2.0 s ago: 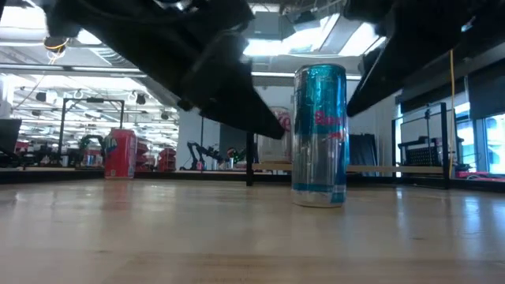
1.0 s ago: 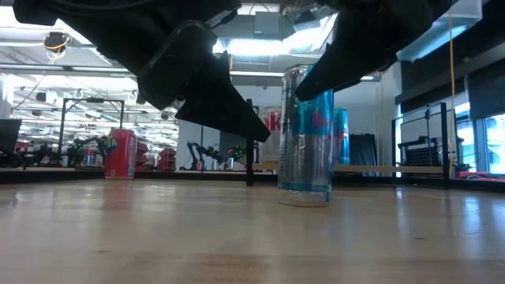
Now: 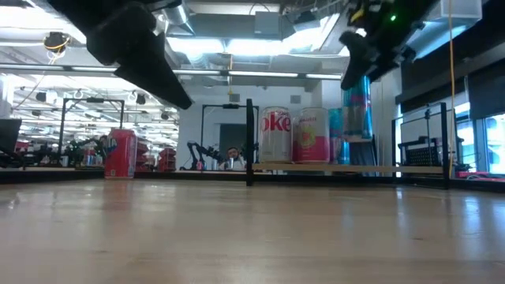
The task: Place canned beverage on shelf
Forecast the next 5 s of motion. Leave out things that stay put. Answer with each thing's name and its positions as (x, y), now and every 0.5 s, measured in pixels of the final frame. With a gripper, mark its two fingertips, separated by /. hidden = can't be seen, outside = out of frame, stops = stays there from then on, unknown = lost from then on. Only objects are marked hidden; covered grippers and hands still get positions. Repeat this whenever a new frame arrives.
blue and silver Red Bull can: (357, 106) (351, 129) (347, 132) stops
robot's left gripper: (182, 100)/(188, 106) (184, 101)/(189, 107) (185, 101)/(190, 107) (185, 102)/(189, 107) (203, 75)/(193, 56) outside outside outside outside outside outside
robot's right gripper: (346, 84)/(358, 84) (341, 110)/(354, 109) (336, 114)/(351, 113) (333, 88)/(354, 90) (410, 25)/(410, 59) outside outside outside outside outside outside/(497, 181)

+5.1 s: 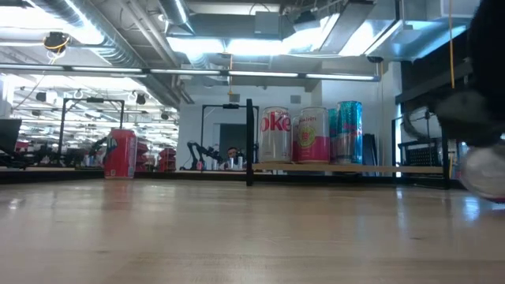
red Fanta can: (493, 170) (439, 112) (428, 123) (420, 132) (420, 132) (419, 132) (413, 132) (404, 133) stops
robot's left gripper: outside outside outside outside (311, 130)/(331, 140) (301, 162)/(325, 188) (319, 167)/(344, 188) (354, 158)/(384, 177) (357, 157)/(388, 174) (294, 147)/(299, 166) (290, 141)/(296, 161)
robot's right gripper: outside/(493, 177) (437, 130)/(395, 121) (409, 126)/(361, 142) (503, 90)/(419, 137) outside/(441, 144) (486, 176)/(432, 181) (456, 153)/(414, 163) (435, 151)/(405, 158) (430, 129)/(408, 138) (447, 19)/(397, 68) (391, 32)/(360, 67)

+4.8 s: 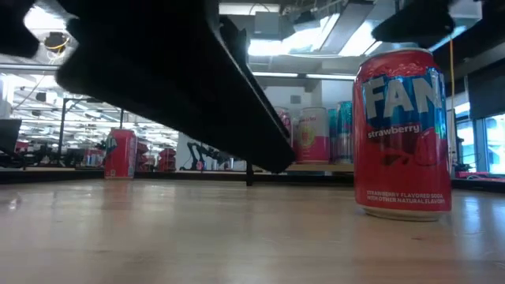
red Fanta can: (402, 135) (403, 134) (397, 136) (402, 106) (397, 70) (393, 79) (382, 103) (376, 121) (375, 132) (374, 139) (374, 139)
robot's left gripper: (287, 140)/(289, 160) (285, 143)/(288, 164) (286, 142)/(289, 163) (275, 138)/(269, 160) (197, 107)/(161, 121) (192, 104)/(167, 100) (208, 115)/(182, 117) (214, 122)/(192, 122) (215, 121)/(193, 121) (215, 122)/(195, 121) (206, 97)/(208, 100)
robot's right gripper: outside/(375, 32) (401, 32)/(362, 71) (399, 94)/(366, 109) (400, 77)/(374, 92) (396, 53)/(390, 61) (394, 68)/(396, 70) (375, 91)/(379, 94) (367, 116)/(372, 119) (361, 130)/(367, 133) (368, 111)/(376, 116) (332, 33)/(331, 51)

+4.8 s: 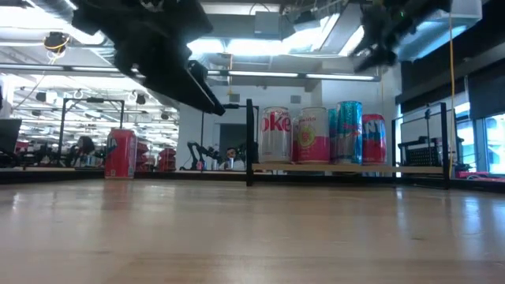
red Fanta can: (120, 154) (120, 154) (120, 154) (120, 154) (120, 154) (120, 154) (121, 154) (132, 154) (141, 154) stops
robot's left gripper: (224, 113)/(214, 110) (161, 84)/(171, 91) (119, 107)/(133, 114) (121, 113)/(135, 117) (126, 124)/(144, 126) (124, 129)/(142, 135) (119, 139)/(136, 146) (111, 143)/(124, 146) (124, 143)/(131, 144) (114, 123)/(123, 129) (125, 125)/(142, 132)
robot's right gripper: (351, 58)/(356, 72) (318, 46)/(314, 63) (322, 14)/(309, 35) (323, 15)/(310, 36) (324, 14)/(310, 36) (324, 15)/(310, 36) (324, 17)/(310, 38) (324, 17)/(310, 37) (328, 16)/(309, 42) outside/(310, 22) outside/(309, 27)

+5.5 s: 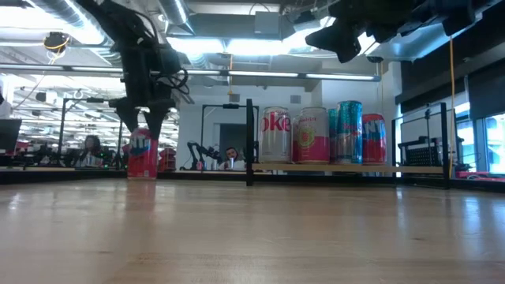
red Fanta can: (143, 154) (149, 146) (155, 138) (164, 132) (187, 135) (210, 137) (215, 138) stops
robot's left gripper: (137, 137)/(156, 139) (146, 147)/(161, 147) (151, 145)/(163, 145) (156, 116)/(168, 107) (164, 101)/(190, 85) (187, 129)/(226, 119) (192, 127)/(244, 110) (158, 69)/(189, 54) (133, 131)/(154, 140) (167, 135)/(191, 137) (168, 134)/(186, 139)
robot's right gripper: (327, 8)/(307, 36) (326, 10)/(306, 37) (324, 11)/(305, 37) (333, 3)/(312, 30) outside/(355, 26) outside/(398, 10) outside/(409, 5) outside/(373, 21) (285, 106)/(282, 113) (224, 119)/(235, 121) (245, 125)/(254, 119)

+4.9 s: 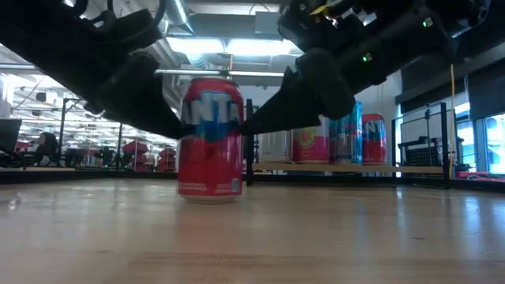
red Fanta can: (211, 140) (219, 142) (216, 142) (205, 142) (190, 142) (182, 141) (180, 142) (182, 139) (233, 88) (320, 71) (375, 87)
robot's left gripper: (169, 133)/(189, 138) (158, 135)/(170, 139) (159, 132)/(171, 137) (159, 131)/(172, 136) (159, 132)/(172, 137) (159, 132)/(173, 137) (159, 134)/(171, 139) (153, 141)/(161, 148) (128, 137)/(120, 144) (129, 136)/(122, 142) (131, 135)/(125, 141)
robot's right gripper: (236, 126)/(245, 122) (256, 58)/(255, 74) (218, 88)/(226, 98) (207, 88)/(217, 102) (185, 96)/(202, 108) (177, 87)/(199, 103) (162, 110)/(186, 122) (154, 99)/(173, 108) (203, 36)/(214, 50) (308, 34)/(316, 44) (372, 64)/(382, 71)

